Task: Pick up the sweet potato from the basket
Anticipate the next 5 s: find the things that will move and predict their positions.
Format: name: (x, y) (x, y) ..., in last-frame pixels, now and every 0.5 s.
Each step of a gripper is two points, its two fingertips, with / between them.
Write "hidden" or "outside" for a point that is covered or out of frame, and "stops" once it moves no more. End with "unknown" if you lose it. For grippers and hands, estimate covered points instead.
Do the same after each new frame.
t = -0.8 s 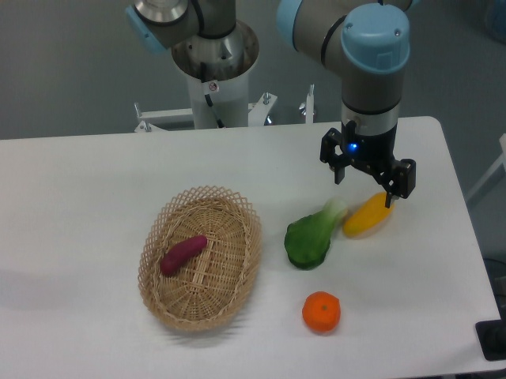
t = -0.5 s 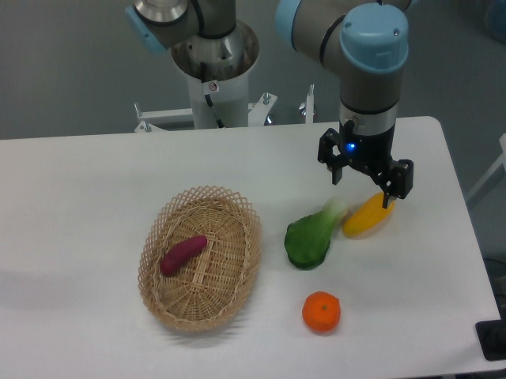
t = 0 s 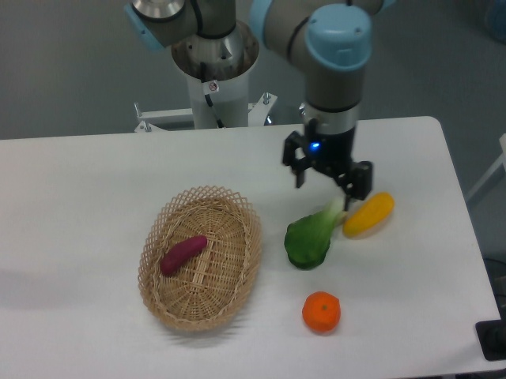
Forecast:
purple sweet potato: (183, 254) (183, 254) (183, 254) (183, 254) (183, 254) (186, 257) (190, 261) (195, 268) (242, 277) (325, 267) (371, 247)
gripper: (345, 205)/(302, 183) (264, 232)/(222, 213) (223, 250)/(184, 230) (209, 260)/(173, 239) (207, 265)/(173, 244) (204, 264)/(176, 247) (196, 261)/(186, 254) (197, 266)/(187, 259) (239, 284)/(227, 278) (333, 265)/(318, 259) (408, 235)/(393, 228)

